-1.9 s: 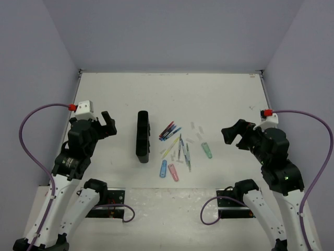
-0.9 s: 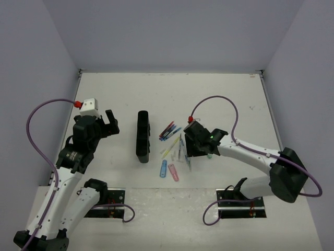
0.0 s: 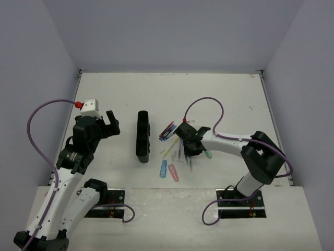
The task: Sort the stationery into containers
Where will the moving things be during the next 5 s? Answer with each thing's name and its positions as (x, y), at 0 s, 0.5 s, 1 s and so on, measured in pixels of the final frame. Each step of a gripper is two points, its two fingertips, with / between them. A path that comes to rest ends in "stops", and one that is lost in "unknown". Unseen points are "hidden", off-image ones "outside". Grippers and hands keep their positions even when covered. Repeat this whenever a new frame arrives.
green pen: (190, 157) (190, 152) (202, 147) (209, 146) (210, 147) (210, 148) (207, 148) (199, 149) (188, 150) (189, 150) (191, 149)
clear pen cap: (173, 157) (173, 157) (173, 157) hidden (173, 157) (173, 157) hidden hidden (188, 126) stops
robot's left gripper: (98, 124)/(117, 121) (95, 125)/(115, 121) (138, 131)/(157, 129) (172, 154)/(177, 155) (173, 150)/(177, 151) (174, 151)/(177, 151) (176, 150)/(176, 150) (182, 114)/(182, 114) (188, 123)/(188, 123) stops
robot's right gripper: (189, 154)/(191, 154) (190, 152)/(191, 152) (202, 141)/(203, 141) (210, 142)/(211, 142) (210, 144)/(211, 144) (211, 145)/(211, 145) (210, 145)/(210, 145) (191, 151)/(191, 151) (188, 147)/(188, 147) (189, 147)/(189, 147) (191, 145)/(191, 145)

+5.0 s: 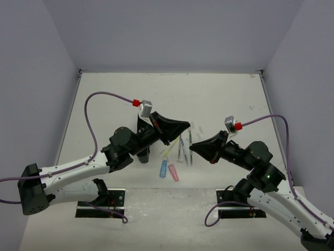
green pen: (191, 149) (190, 143) (190, 138) (190, 139) (189, 140) (188, 140) (187, 137) (186, 136) (186, 135) (182, 133) (157, 124)
clear pen cap: (189, 126) (190, 125) (190, 123) (191, 124) (190, 124) (188, 124) (185, 120) (182, 120) (181, 118) (179, 118) hidden
robot's left gripper: (189, 124)/(189, 124) (189, 123)/(190, 124) (192, 128)/(192, 128) (192, 129)/(193, 130) (190, 117)/(194, 123) (193, 122)/(193, 123) (189, 119)/(189, 119) (185, 118)/(185, 118) (186, 118)/(186, 118) (181, 117)/(181, 117) (143, 98)/(143, 98)
robot's right gripper: (191, 145)/(191, 145) (191, 139)/(191, 139) (189, 136)/(190, 135) (184, 137)/(184, 137) (183, 139)/(184, 138) (183, 140)/(183, 139) (182, 133)/(182, 132) (181, 132)/(181, 131) (181, 130)/(182, 130) (178, 127)/(182, 122) (188, 126)/(198, 118)

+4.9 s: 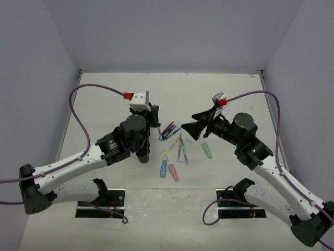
green pen: (159, 125) (150, 120) (142, 116) stops
blue pen: (185, 152) (185, 152) (185, 152) (185, 152) (186, 153) (190, 152) (211, 136) (215, 141) (214, 143) stops
robot's left gripper: (157, 106)/(157, 106) (135, 91)/(135, 91) (136, 104)/(140, 103) (124, 101)/(144, 97) (126, 114)/(146, 114) (142, 132)/(161, 133) (171, 159)/(187, 151) (176, 163)/(182, 158) (176, 160)/(181, 156) (178, 161)/(181, 159) (180, 162)/(180, 162)
robot's right gripper: (182, 124)/(192, 115) (191, 132)/(201, 123) (188, 134)/(198, 128) (183, 140)/(188, 140) (184, 148)/(187, 148) (189, 151)/(189, 151) (214, 133)/(214, 133) (215, 138)/(216, 138) stops

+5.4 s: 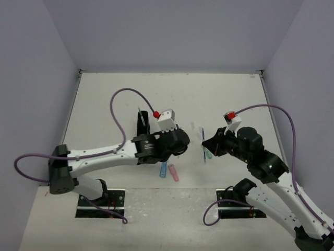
blue pen: (204, 146) (195, 148) (189, 146) (190, 145) (191, 143) (192, 143) (193, 141) (192, 138) (190, 134) stops
robot's left gripper: (183, 139)/(183, 139) (187, 117)/(187, 117) (190, 118)/(190, 118) (192, 119)/(192, 119) (192, 119)/(192, 119) (192, 118)/(192, 118) (193, 120)/(193, 120) (193, 119)/(193, 119) (192, 121)/(192, 121) (193, 124)/(193, 124) (184, 115)/(197, 126)
robot's right gripper: (204, 142)/(204, 142) (189, 145)/(189, 145) (189, 143)/(189, 143) (191, 141)/(191, 140) (191, 140)/(191, 140) (192, 141)/(192, 140) (193, 139)/(193, 139) (193, 133)/(193, 133) (190, 131)/(190, 131) (186, 135)/(189, 131) (186, 134)/(187, 133)

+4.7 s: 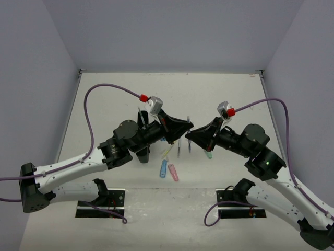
blue pen: (189, 135) (189, 137) (188, 137) (187, 134) (176, 126) hidden hidden (145, 116) stops
clear pen cap: (188, 121) (188, 122) (187, 122) (182, 118) (178, 116) hidden hidden hidden (144, 109) stops
robot's left gripper: (192, 123)/(192, 124) (185, 113)/(194, 122) (191, 119)/(191, 119) (189, 115)/(189, 115) (176, 111)/(177, 111) (137, 86)/(137, 86) (136, 96)/(136, 96) (128, 101)/(145, 97) (123, 114)/(144, 112) (119, 128)/(139, 128) (124, 131)/(144, 133)
robot's right gripper: (187, 134)/(187, 133) (186, 135)/(186, 134) (186, 135)/(186, 135) (185, 127)/(185, 126) (181, 126)/(185, 120) (188, 128)/(200, 119) (188, 132)/(201, 123) (183, 134)/(197, 133) (179, 140)/(185, 140) (180, 142)/(182, 142) (182, 142)/(183, 142)

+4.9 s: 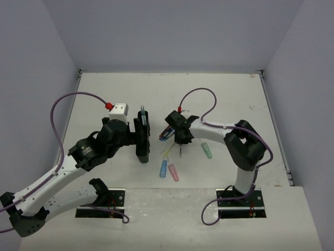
dark purple pen: (181, 145) (190, 128) (198, 137) (199, 139) (198, 142) (186, 153) (184, 149) (185, 146) stops
clear pen cap: (168, 158) (168, 158) hidden hidden hidden (179, 120) (183, 124) stops
robot's left gripper: (122, 131)/(142, 132) (154, 146)/(163, 149) (164, 156)/(170, 157) (168, 157)/(172, 158) (172, 156)/(172, 156) (177, 118)/(177, 118) (183, 124)/(183, 124) stops
robot's right gripper: (181, 142)/(182, 142) (191, 125)/(192, 126) (199, 135)/(200, 135) (199, 136)/(200, 136) (199, 138)/(200, 138) (184, 153)/(184, 152) (183, 147)/(184, 146) (185, 144)/(186, 144) stops

